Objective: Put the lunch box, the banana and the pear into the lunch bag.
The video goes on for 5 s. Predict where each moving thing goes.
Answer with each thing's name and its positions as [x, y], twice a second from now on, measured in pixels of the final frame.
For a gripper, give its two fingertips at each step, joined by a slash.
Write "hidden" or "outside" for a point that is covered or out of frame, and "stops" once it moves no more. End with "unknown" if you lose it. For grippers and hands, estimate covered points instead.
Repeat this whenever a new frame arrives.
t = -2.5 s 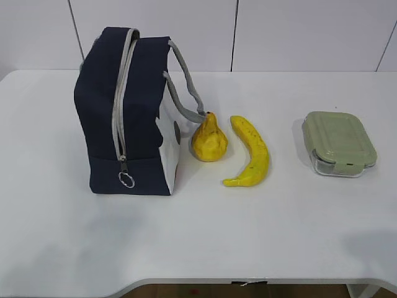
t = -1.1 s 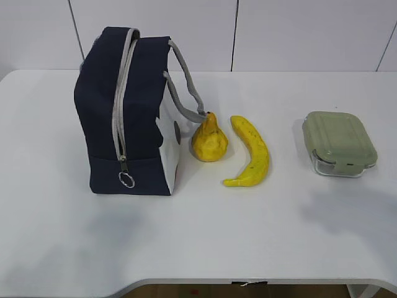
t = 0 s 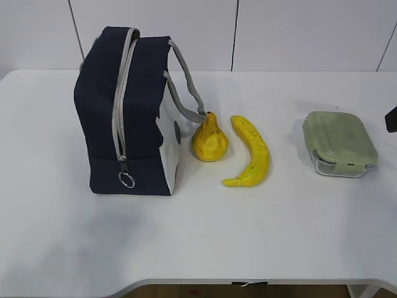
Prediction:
robot's right gripper: [390, 125]/outside [374, 122]/[389, 136] [383, 83]/[396, 95] [376, 103]/[394, 121] [372, 114]/[390, 130] [364, 129]/[382, 144] [355, 134]/[370, 149] [351, 133]/[365, 148] [352, 135]/[364, 148] stops

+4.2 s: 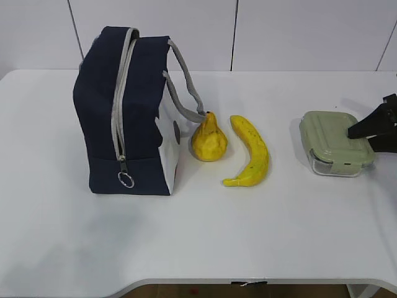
glass lunch box with green lid: [337, 143] [335, 143] [336, 143] [334, 143] [333, 143] [333, 142] [333, 142] [329, 142] [323, 141] [322, 136] [313, 128]
robot's right gripper: [353, 135]/[363, 147] [353, 135]/[362, 145] [352, 133]/[363, 145] [349, 134]/[360, 147] [350, 134]/[359, 145] [350, 134]/[358, 145] [350, 134]/[358, 145] [349, 134]/[357, 145] [338, 132]/[347, 143] [340, 128]/[348, 139] [326, 122]/[335, 133]

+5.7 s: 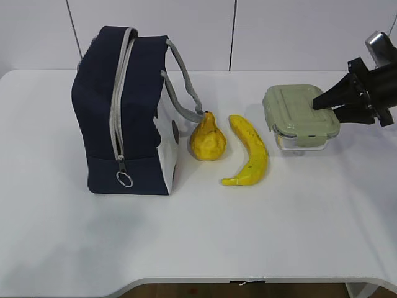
navy lunch bag: [127, 114] [127, 114] [127, 114] [127, 114] [127, 114] [134, 110] [135, 110] [128, 110] [121, 110] [113, 111] [107, 112]
glass lunch box with green lid: [301, 117] [301, 93] [282, 75] [251, 56] [212, 39] [204, 32] [204, 32] [195, 37] [184, 44] [171, 54] [151, 72]
robot's left gripper: outside outside outside outside [39, 64]/[58, 58] [80, 64]/[95, 58] [90, 62]/[104, 53] [100, 78]/[113, 69] [107, 78]/[107, 78] [91, 52]/[91, 52] [88, 55]/[88, 54]
robot's right gripper: [316, 107]/[325, 118] [319, 82]/[327, 95] [299, 64]/[307, 78] [270, 45]/[277, 62] [230, 27]/[236, 47] [226, 18]/[231, 40] [225, 18]/[230, 39] [224, 16]/[229, 38] [189, 21]/[197, 42] [198, 48]/[208, 63] [167, 87]/[178, 102]

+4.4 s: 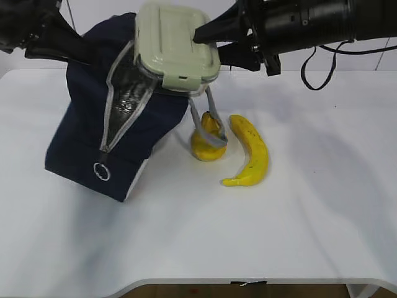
navy lunch bag: [115, 110] [109, 112] [102, 113] [97, 114] [95, 115] [96, 118] stops
yellow pear: [209, 140] [208, 140] [208, 140] [207, 140] [208, 140] [212, 140] [214, 141] stops
glass lunch box with green lid: [177, 49] [156, 67] [136, 85] [123, 97] [124, 101] [126, 108] [123, 112] [113, 117] [109, 118] stops
robot's left gripper: [93, 58]/[93, 57] [90, 51]/[90, 51] [79, 64]/[79, 64] [78, 77]/[78, 77] [83, 80]/[83, 80] [83, 79]/[84, 79] [83, 80]/[84, 80] [83, 80]/[84, 80] [82, 81]/[82, 81] [82, 81]/[82, 81] [82, 86]/[82, 86]
robot's right gripper: [197, 39]/[207, 56] [180, 81]/[190, 95] [141, 87]/[152, 101] [138, 88]/[148, 100] [138, 95]/[148, 106] [141, 107]/[151, 117] [140, 109]/[152, 121] [137, 114]/[150, 127] [138, 105]/[153, 116] [168, 78]/[187, 82] [209, 68]/[230, 68]

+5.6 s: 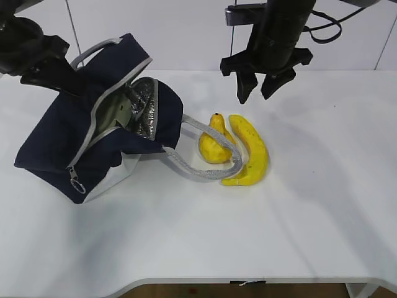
navy lunch bag: [98, 121] [98, 121] [98, 121] [98, 121] [98, 121] [98, 120] [98, 119] [99, 118] [103, 113] [104, 114] [106, 114]
yellow banana: [253, 152] [253, 152] [253, 152] [254, 153] [254, 138] [251, 100] [259, 73] [230, 64] [177, 86] [164, 121] [155, 110]
glass lunch box with green lid: [106, 119] [106, 119] [106, 119] [106, 119] [106, 119] [106, 119] [105, 118] [106, 118] [115, 124] [116, 127] [116, 128]
robot's left gripper: [82, 90]/[82, 89] [82, 90]/[82, 90] [82, 90]/[82, 90] [82, 90]/[82, 90] [82, 90]/[82, 90] [82, 88]/[82, 88] [82, 85]/[83, 85] [86, 82]/[86, 82] [101, 63]/[101, 62] [103, 62]/[104, 62] [104, 64]/[105, 63]
robot's right gripper: [242, 98]/[263, 95] [241, 112]/[262, 108] [246, 139]/[266, 134] [246, 152]/[265, 147] [247, 149]/[260, 146] [236, 89]/[251, 88] [275, 73]/[289, 67] [218, 66]/[233, 67] [169, 85]/[184, 89] [159, 126]/[173, 128] [148, 107]/[161, 109]

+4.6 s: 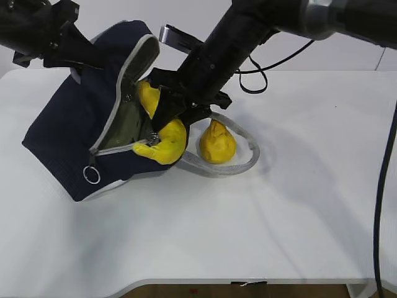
navy lunch bag: [104, 114] [107, 114] [108, 115] [109, 115] [110, 116] [109, 117] [108, 119] [96, 122] [90, 121] stops
yellow banana: [163, 125] [154, 108] [148, 105] [137, 115] [138, 121] [138, 122] [137, 122] [128, 116] [120, 114] stops
glass lunch box with green lid: [116, 127] [116, 128] [117, 129] [116, 130] [116, 130] [116, 131] [114, 131] [103, 129] [96, 129] stops
robot's left gripper: [104, 63]/[104, 62] [104, 64]/[105, 63] [105, 65]/[105, 64] [105, 65]/[106, 65] [105, 67]/[105, 66] [104, 68]/[104, 68] [99, 74]/[100, 74] [64, 99]/[64, 98] [46, 99]/[46, 99] [37, 100]/[38, 99] [37, 100]/[37, 100]
robot's right gripper: [157, 126]/[171, 129] [147, 104]/[160, 107] [144, 100]/[157, 102] [131, 105]/[147, 108] [132, 110]/[158, 110] [159, 96]/[184, 90] [188, 77]/[216, 69] [209, 73]/[236, 64] [210, 97]/[236, 89] [207, 110]/[232, 103] [207, 122]/[232, 115]

